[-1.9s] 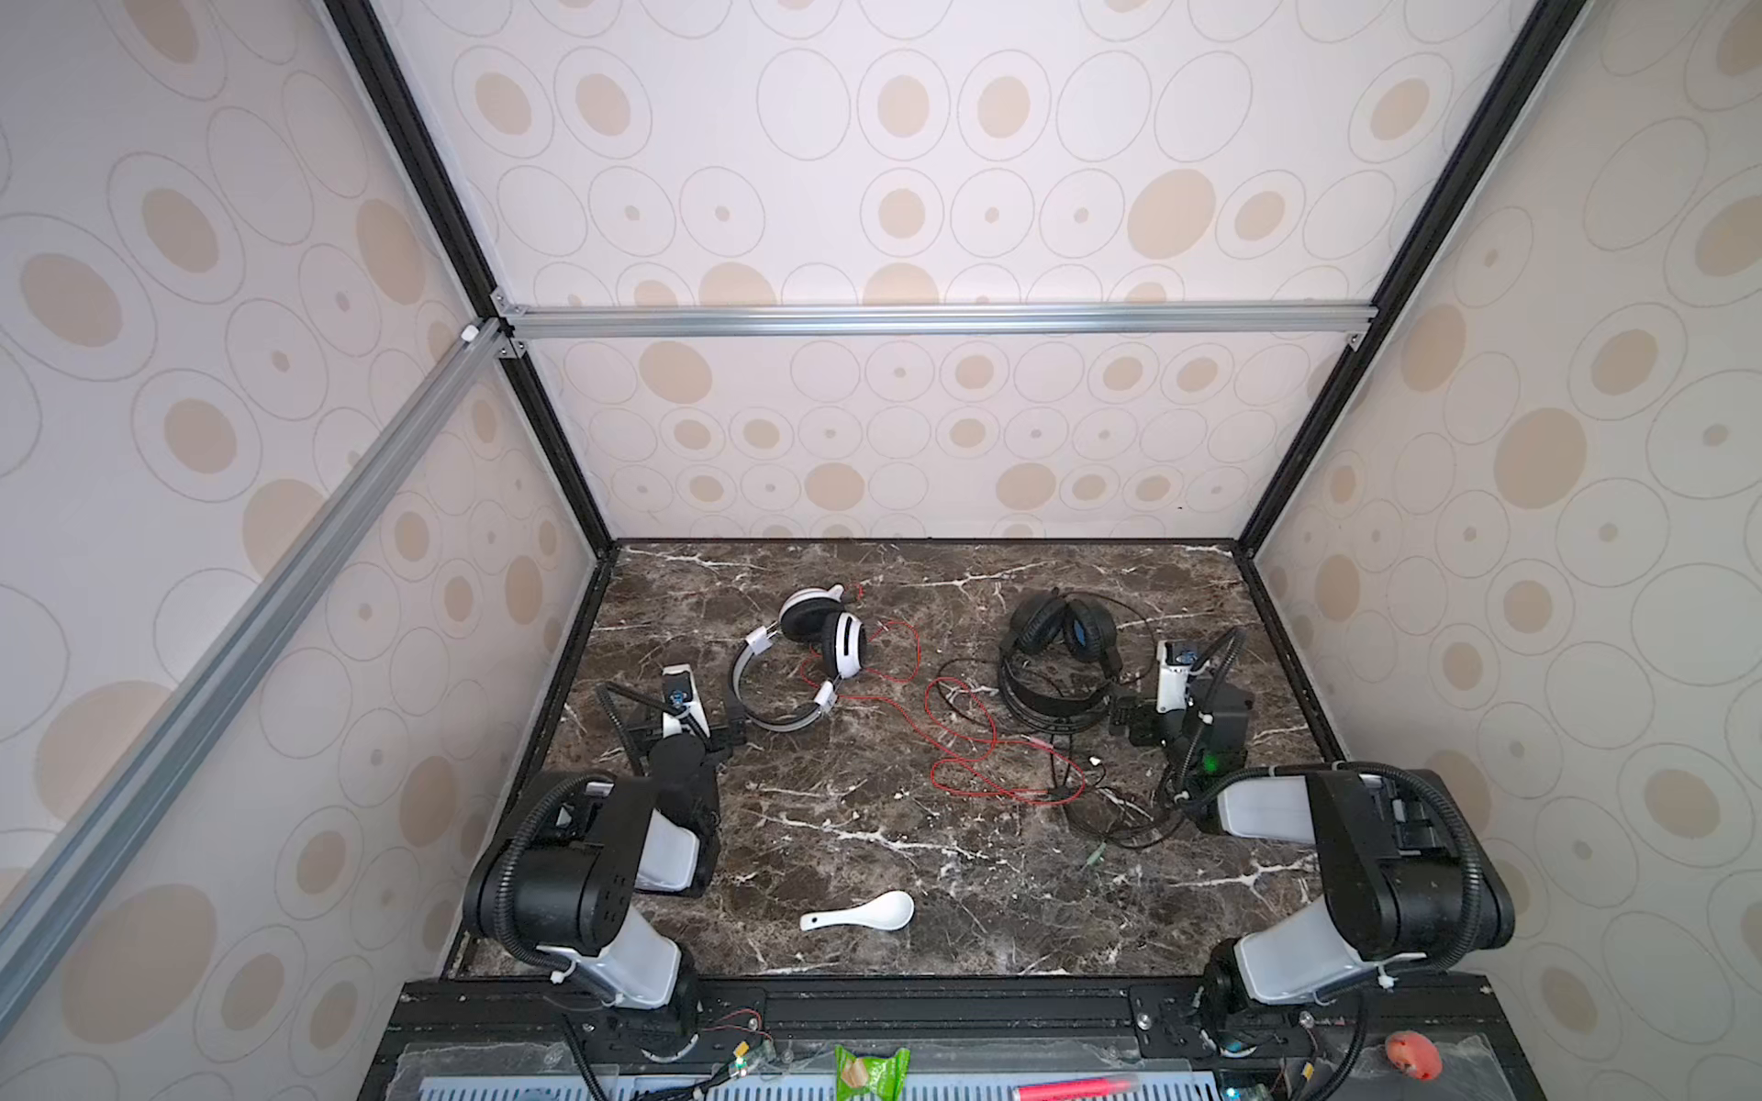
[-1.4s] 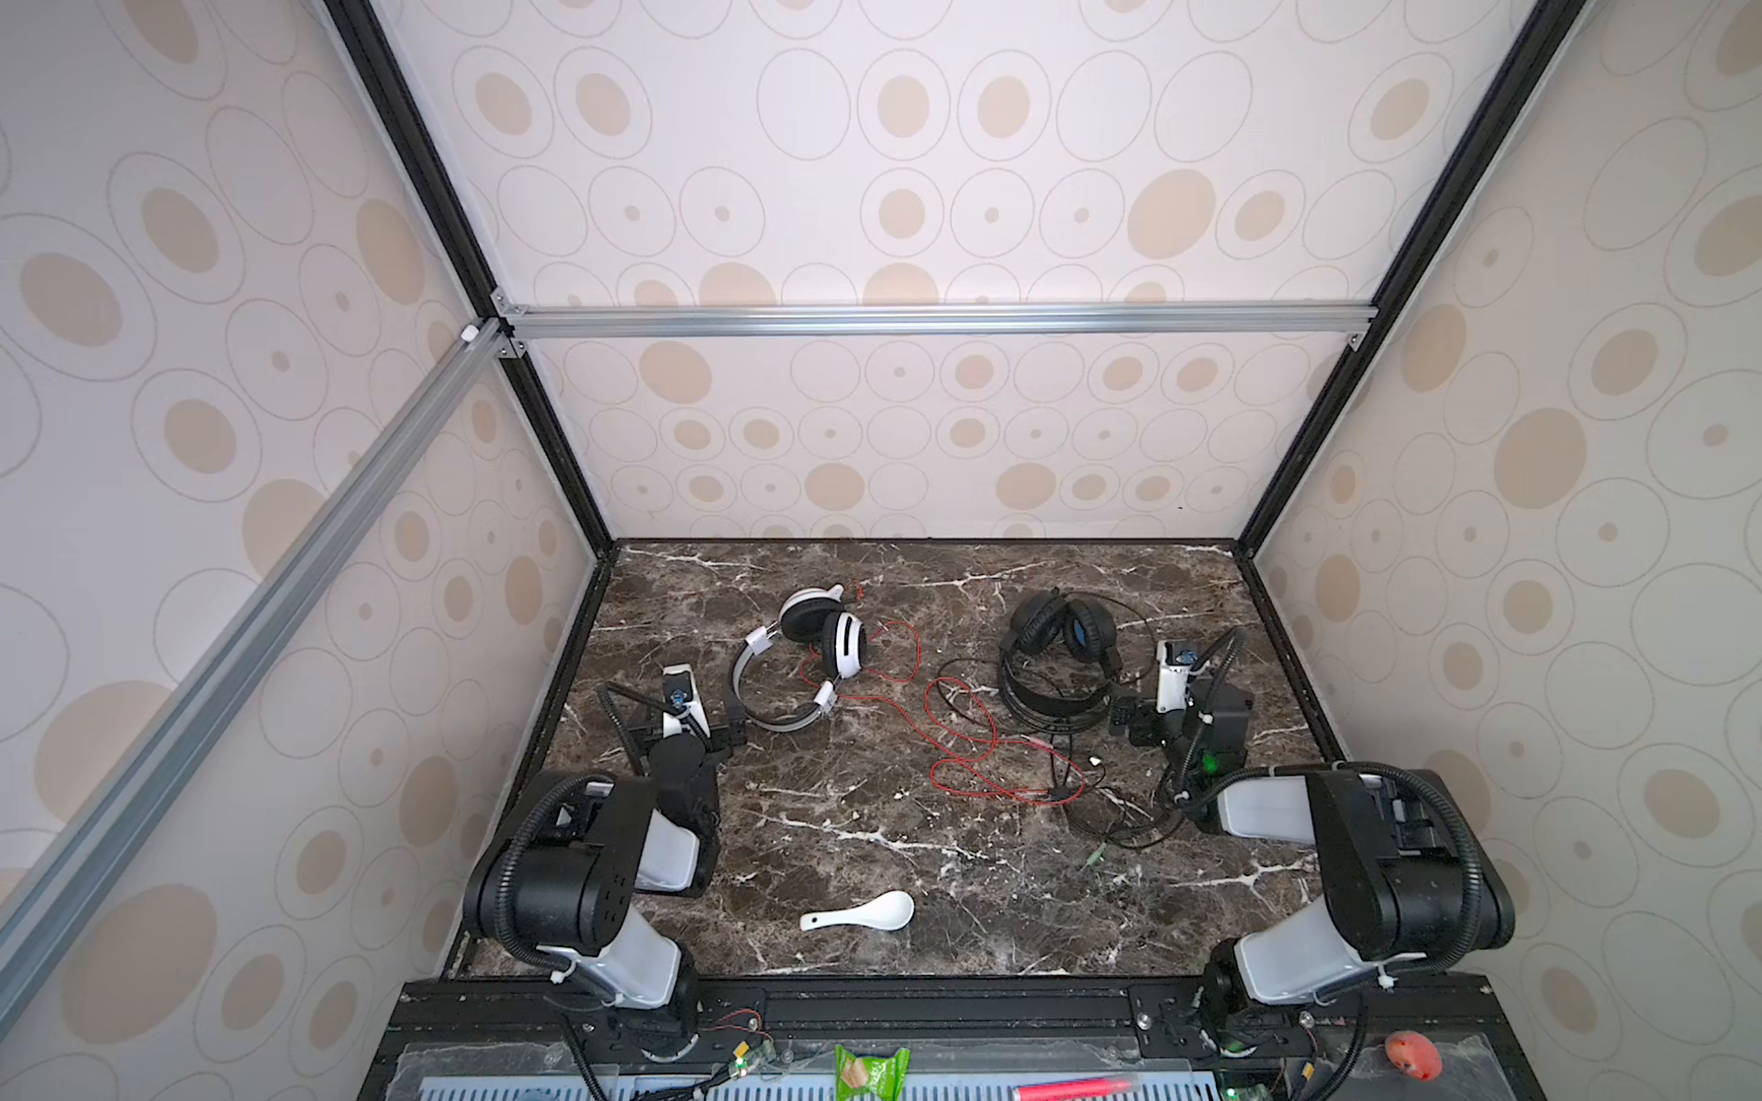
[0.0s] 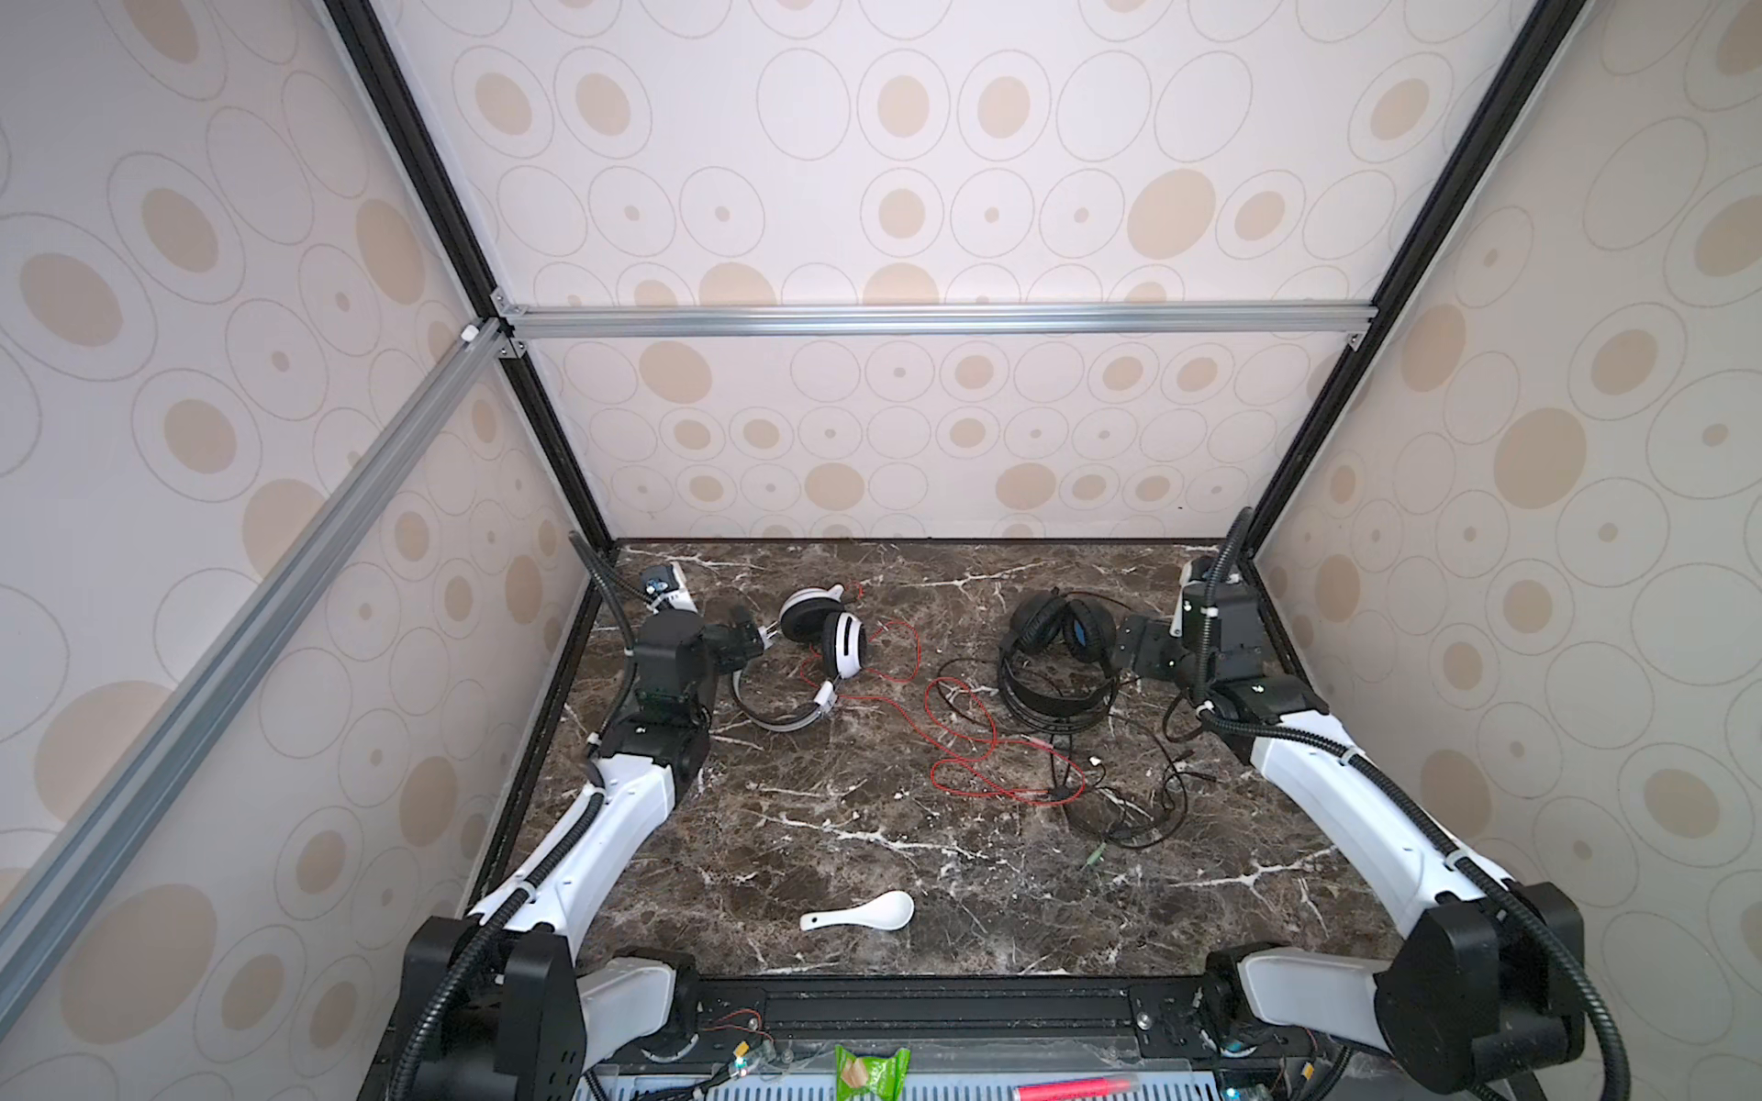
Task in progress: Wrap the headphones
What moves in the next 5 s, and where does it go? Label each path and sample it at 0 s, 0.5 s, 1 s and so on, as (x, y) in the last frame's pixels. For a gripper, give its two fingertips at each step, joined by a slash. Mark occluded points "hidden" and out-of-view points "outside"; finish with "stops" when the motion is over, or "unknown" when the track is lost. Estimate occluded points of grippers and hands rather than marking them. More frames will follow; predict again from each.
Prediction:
white headphones: (801, 655) (801, 655) (801, 655) (801, 655) (801, 641) (877, 577) (900, 572) (909, 582) (911, 555) (906, 545) (887, 524)
red headphone cable: (961, 727) (961, 727) (961, 727) (961, 727) (961, 727) (979, 711) (985, 711) (988, 715) (988, 711) (988, 705) (990, 696)
left gripper: (746, 625)/(763, 644) (747, 641)/(764, 658) (748, 657)/(765, 672) (752, 672)/(768, 685) (738, 647)/(754, 658) (784, 578)/(805, 584) (793, 564)/(814, 570) (793, 564)/(812, 570) (788, 536)/(807, 541) (782, 526)/(801, 531) (761, 524)/(781, 529)
right gripper: (1120, 633)/(1123, 658) (1077, 641)/(1082, 668) (1034, 648)/(1041, 678) (999, 650)/(1008, 683) (1016, 628)/(1024, 663) (1014, 625)/(1020, 656) (1009, 611)/(1014, 641) (1003, 593)/(1009, 623) (1009, 580)/(1015, 603) (1013, 595)/(1019, 606) (1013, 611)/(1019, 620)

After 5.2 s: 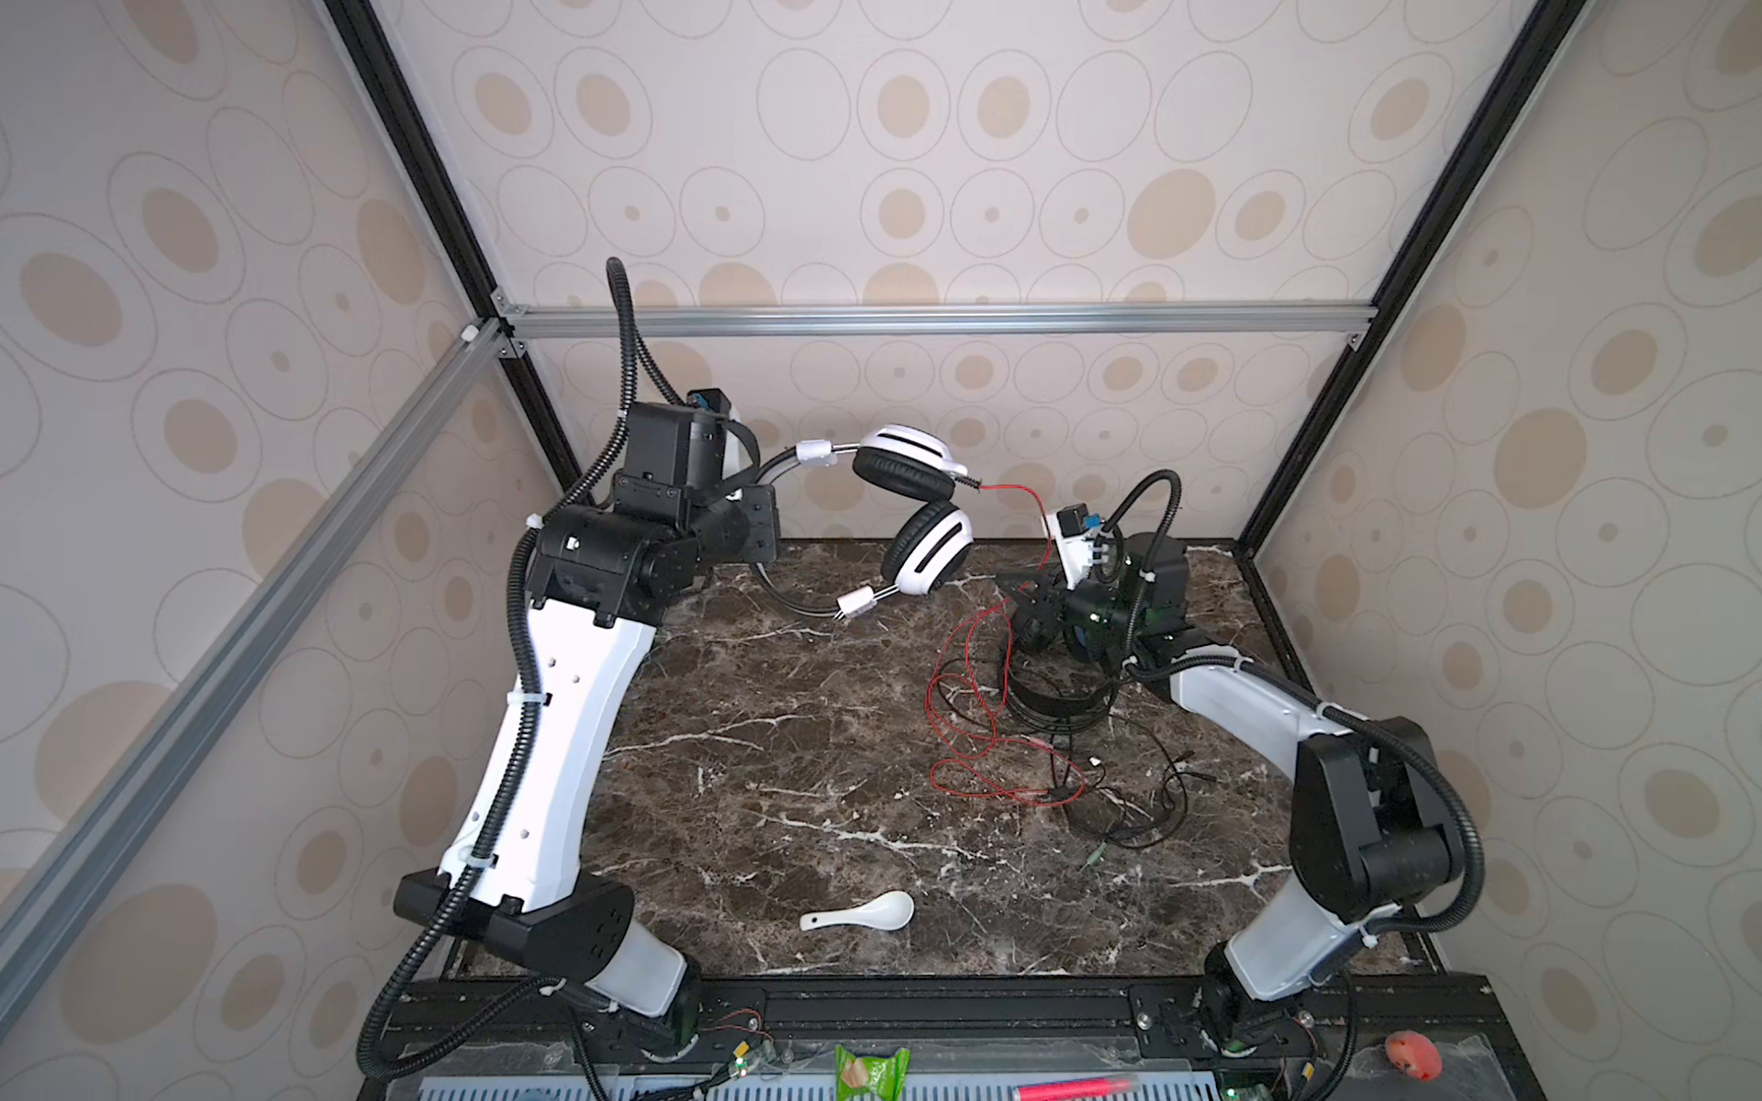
white headphones: (881, 517) (826, 575) (848, 633) (886, 679) (923, 718) (949, 713) (960, 692) (971, 658) (973, 600) (969, 557) (954, 532)
red headphone cable: (991, 694) (988, 694) (986, 716) (989, 725) (991, 731) (994, 725) (994, 715) (994, 711) (992, 690) (988, 668) (982, 655)
left gripper: (754, 523)/(774, 528) (730, 586)/(749, 592) (752, 650)/(771, 655) (783, 673)/(802, 679) (811, 693)/(831, 698) (824, 682)/(843, 688) (830, 659)/(849, 665) (838, 625)/(855, 635) (835, 565)/(852, 577) (827, 527)/(844, 540) (807, 517)/(824, 530)
right gripper: (1013, 617)/(1019, 625) (1038, 619)/(1043, 628) (1016, 636)/(1024, 644) (989, 636)/(998, 643) (964, 632)/(972, 638) (949, 601)/(957, 610) (965, 575)/(973, 584) (994, 575)/(1000, 584) (999, 594)/(1004, 602) (975, 609)/(980, 617) (948, 623)/(954, 632)

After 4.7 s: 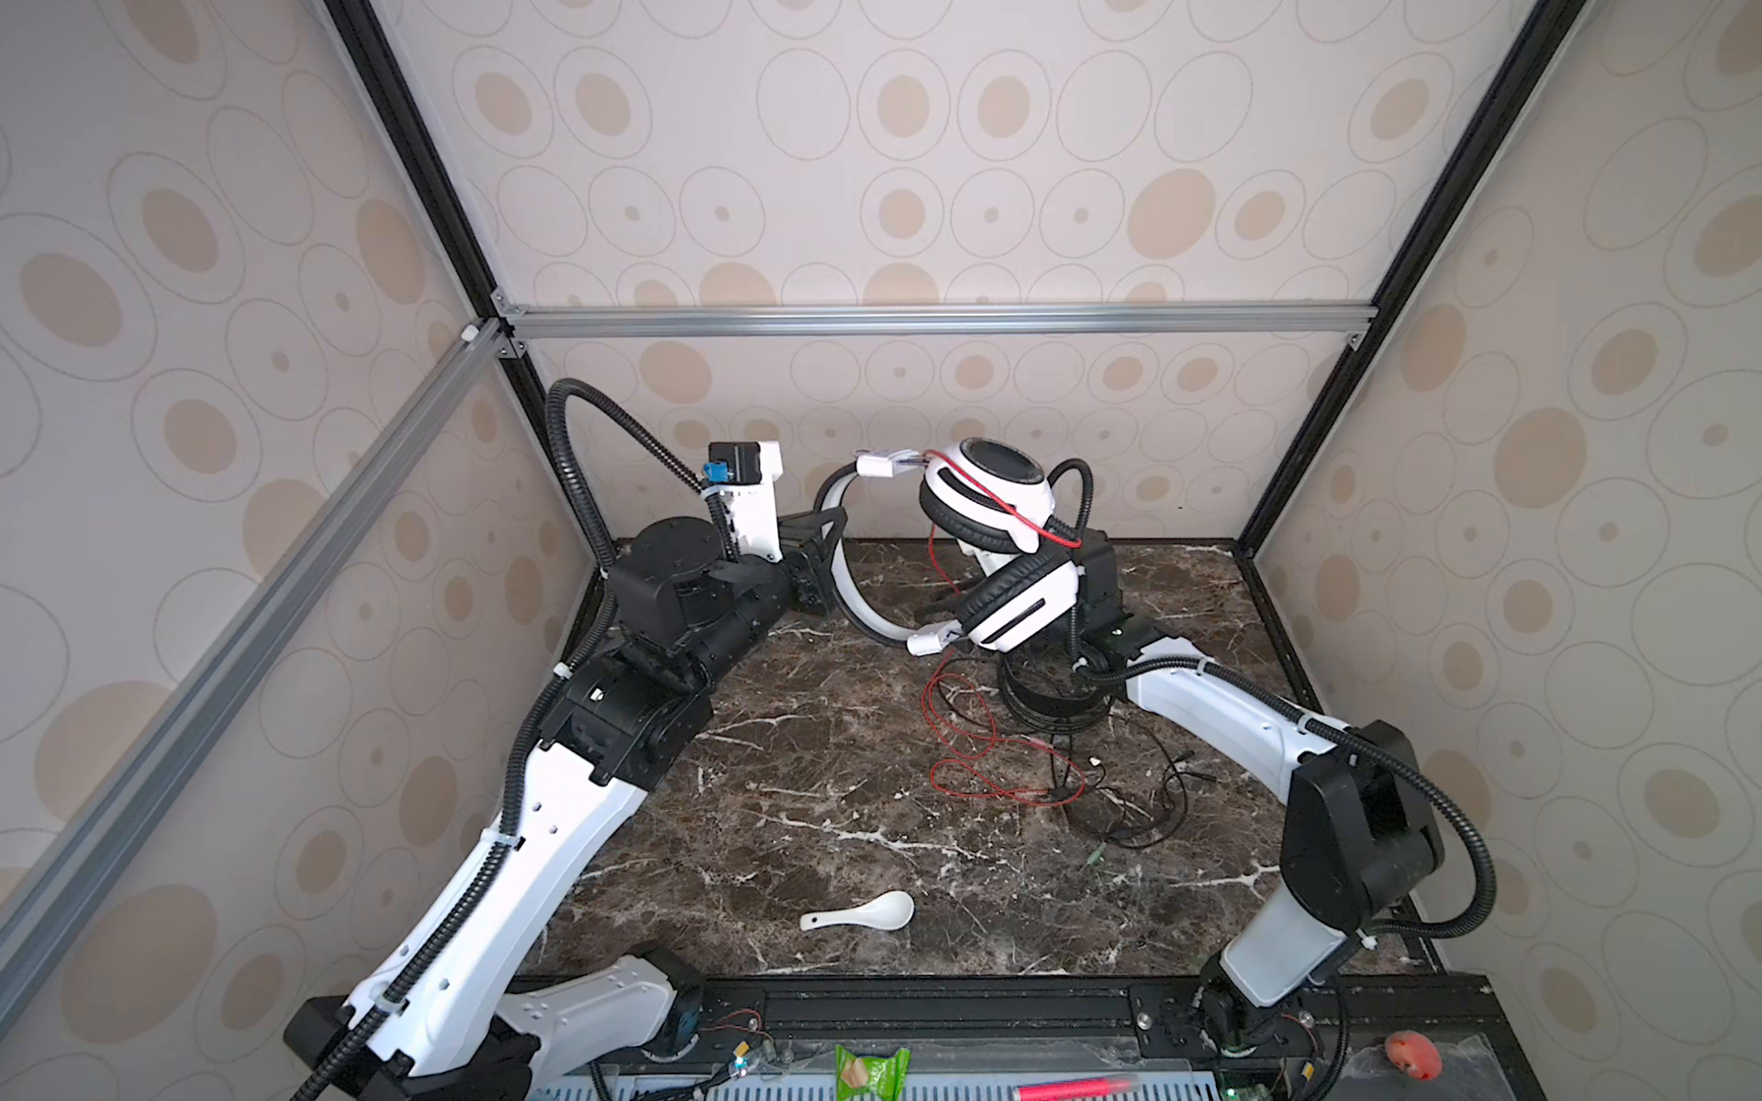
white headphones: (966, 548) (943, 519) (914, 497) (884, 509) (877, 558) (886, 614) (891, 631) (872, 625) (854, 614) (870, 630) (864, 636)
red headphone cable: (986, 661) (978, 650) (969, 644) (960, 654) (960, 682) (969, 716) (962, 716) (954, 709) stops
left gripper: (823, 520)/(840, 534) (793, 515)/(811, 527) (771, 518)/(791, 527) (768, 541)/(787, 547) (781, 575)/(801, 581) (804, 611)/(823, 617) (802, 629)/(821, 634) (784, 624)/(803, 630) (771, 619)/(790, 625) (782, 630)/(801, 636) (778, 634)/(797, 640)
right gripper: (958, 614)/(964, 622) (940, 632)/(946, 640) (940, 665)/(945, 673) (951, 695)/(957, 703) (950, 693)/(956, 701) (944, 680)/(953, 688) (935, 648)/(943, 656) (931, 633)/(939, 641) (953, 652)/(961, 661) (939, 644)/(947, 652) (941, 636)/(949, 644)

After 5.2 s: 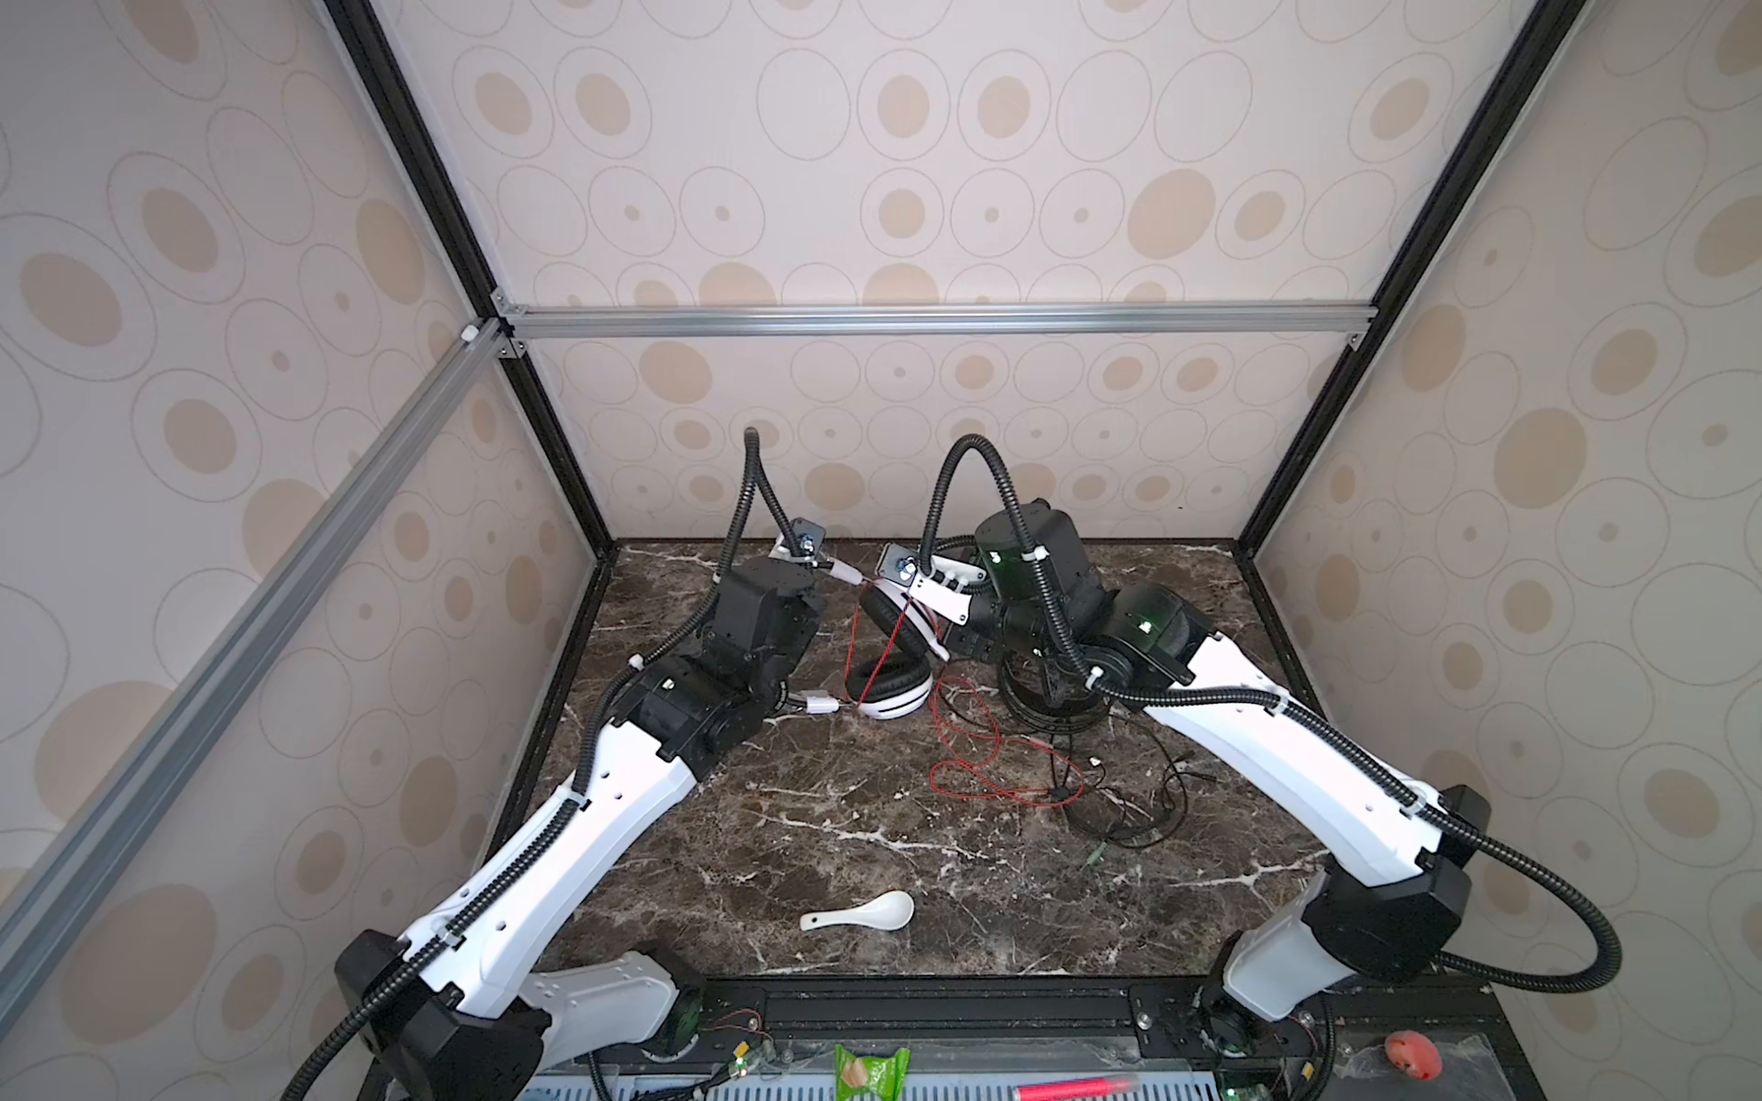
white headphones: (862, 639) (892, 652) (911, 669) (933, 619) (946, 592) (956, 565) (958, 542) (944, 510) (918, 473) (894, 540) (871, 606)
red headphone cable: (947, 710) (955, 707) (966, 716) (972, 683) (978, 666) (983, 649) (983, 630) (976, 613) (958, 598) (944, 641) (931, 685)
left gripper: (776, 636)/(796, 641) (790, 644)/(809, 652) (796, 650)/(815, 658) (796, 603)/(815, 611) (805, 571)/(824, 579) (812, 541)/(831, 550) (812, 523)/(831, 531) (804, 505)/(823, 513) (792, 488)/(811, 494) (785, 547)/(805, 553) (779, 607)/(798, 612)
right gripper: (942, 633)/(950, 641) (936, 595)/(944, 603) (966, 578)/(975, 586) (1030, 592)/(1035, 600) (1005, 619)/(1011, 628) (976, 645)/(981, 654) (925, 666)/(931, 674) (929, 700)/(934, 708) (943, 719)/(949, 727) (939, 693)/(946, 702) (935, 668)/(943, 676)

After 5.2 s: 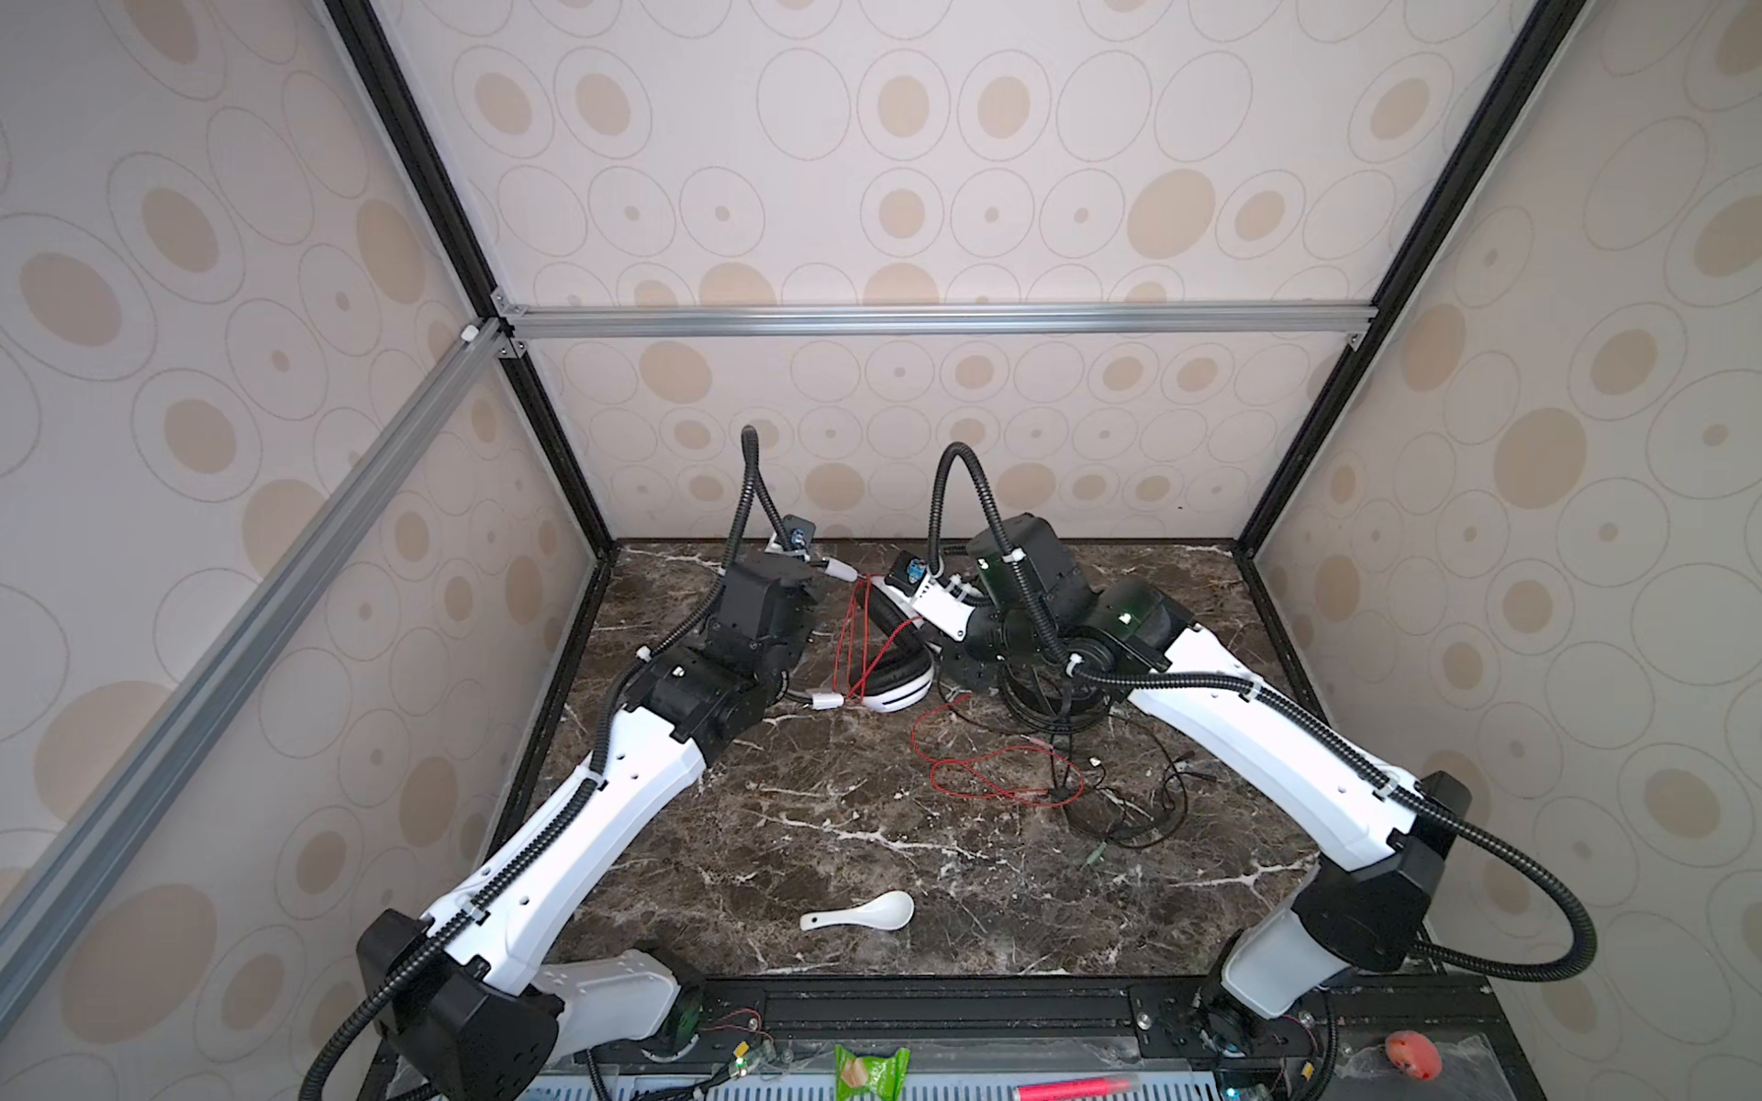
white headphones: (862, 633) (874, 672) (893, 686) (915, 683) (943, 629) (954, 577) (927, 510) (886, 480) (863, 533) (867, 600) (879, 655)
red headphone cable: (925, 702) (933, 714) (944, 718) (955, 713) (968, 674) (971, 628) (951, 578) (918, 563) (906, 605) (921, 658) (932, 690)
left gripper: (776, 630)/(796, 636) (776, 655)/(796, 662) (784, 659)/(804, 667) (792, 650)/(812, 658) (803, 598)/(823, 607) (807, 549)/(826, 558) (782, 508)/(801, 515) (770, 499)/(790, 504) (773, 546)/(792, 552) (787, 600)/(806, 605) (790, 640)/(809, 647)
right gripper: (933, 658)/(942, 666) (923, 635)/(931, 643) (927, 616)/(936, 624) (943, 606)/(950, 614) (968, 626)/(973, 635) (954, 670)/(959, 678) (917, 690)/(923, 699) (934, 708)/(940, 717) (954, 697)/(961, 706) (957, 666)/(966, 674) (945, 632)/(953, 641)

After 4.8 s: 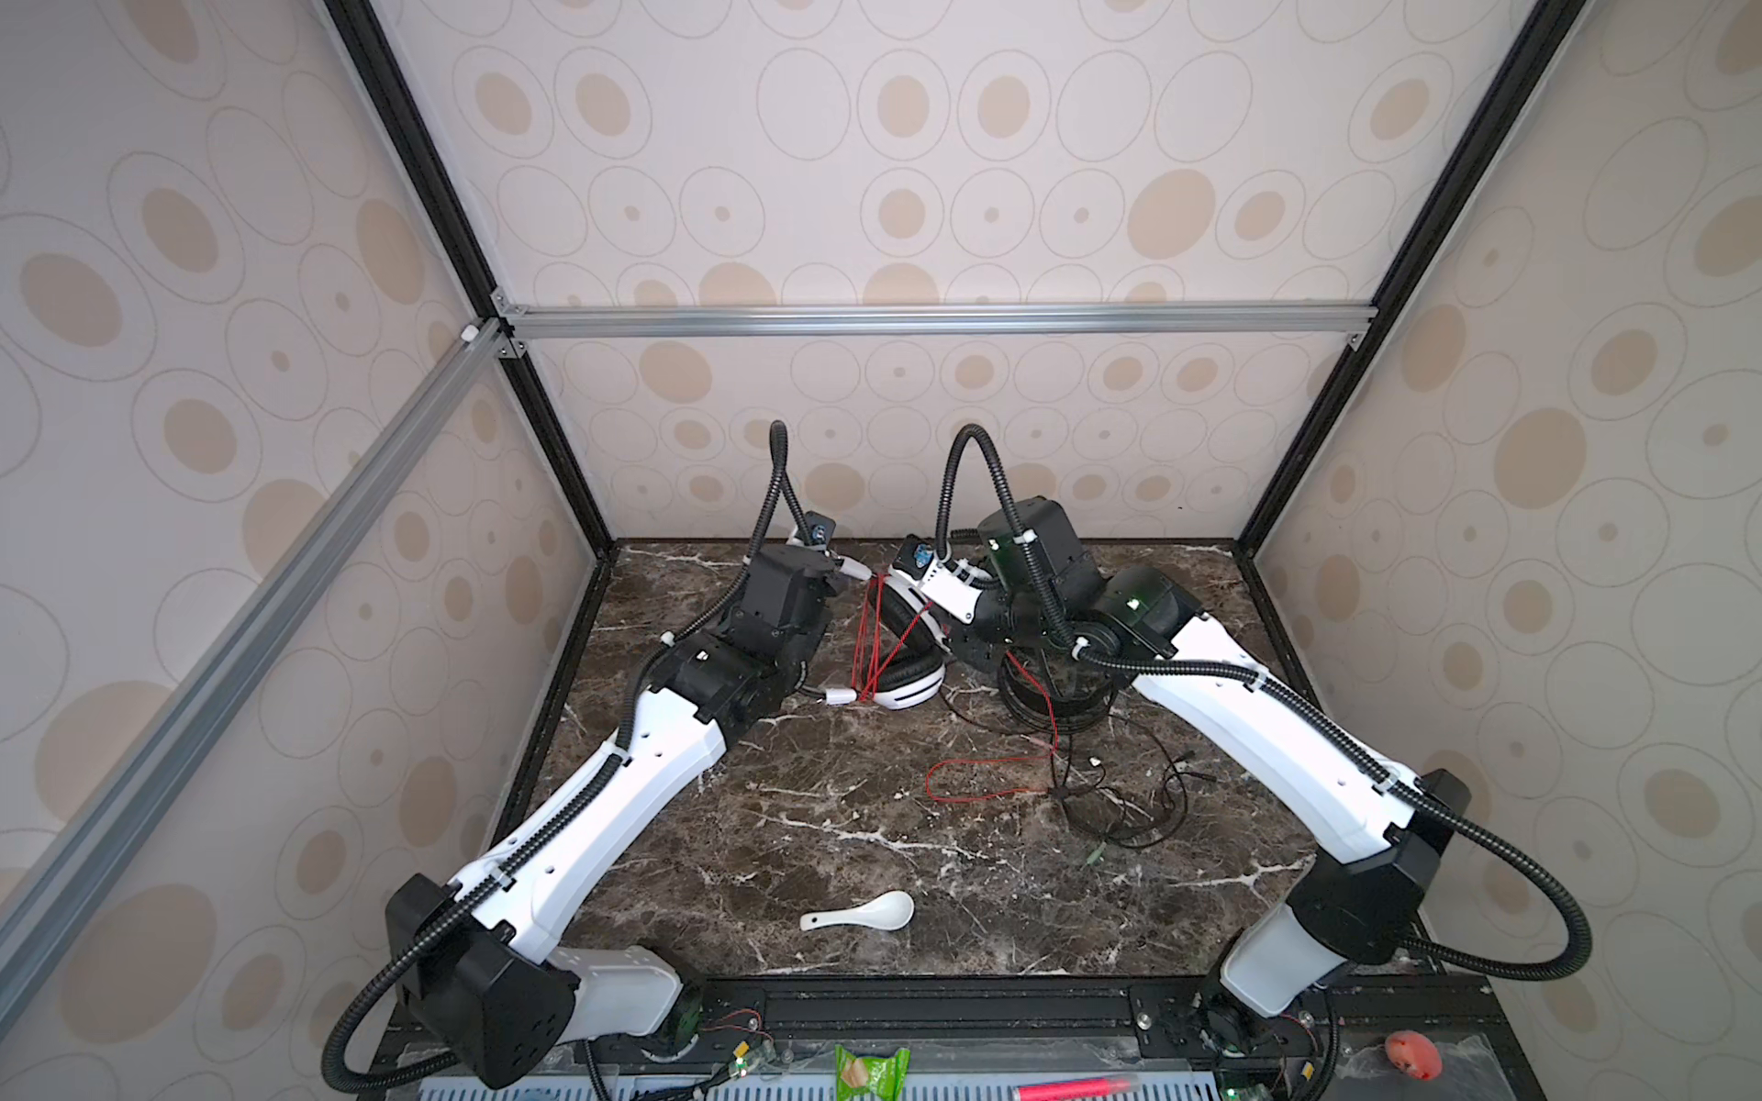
white headphones: (870, 630) (889, 683) (910, 680) (935, 641) (951, 592) (948, 544) (944, 496) (890, 497) (876, 583) (921, 658) (950, 716)
red headphone cable: (928, 680) (936, 702) (941, 695) (949, 664) (955, 628) (955, 596) (955, 564) (917, 562) (908, 629) (946, 685) (972, 735)
left gripper: (790, 625)/(809, 630) (790, 658)/(809, 666) (797, 651)/(816, 659) (807, 606)/(827, 614) (813, 559)/(832, 568) (807, 528)/(826, 537) (802, 497)/(821, 506) (773, 518)/(792, 523) (785, 598)/(804, 603) (829, 659)/(848, 664) (864, 699)/(884, 707)
right gripper: (947, 644)/(955, 652) (942, 619)/(950, 628) (962, 610)/(970, 618) (980, 620)/(987, 629) (982, 636)/(987, 644) (953, 652)/(958, 660) (924, 668)/(930, 676) (953, 710)/(958, 718) (976, 735)/(982, 743) (987, 715)/(993, 724) (997, 713)/(1005, 721)

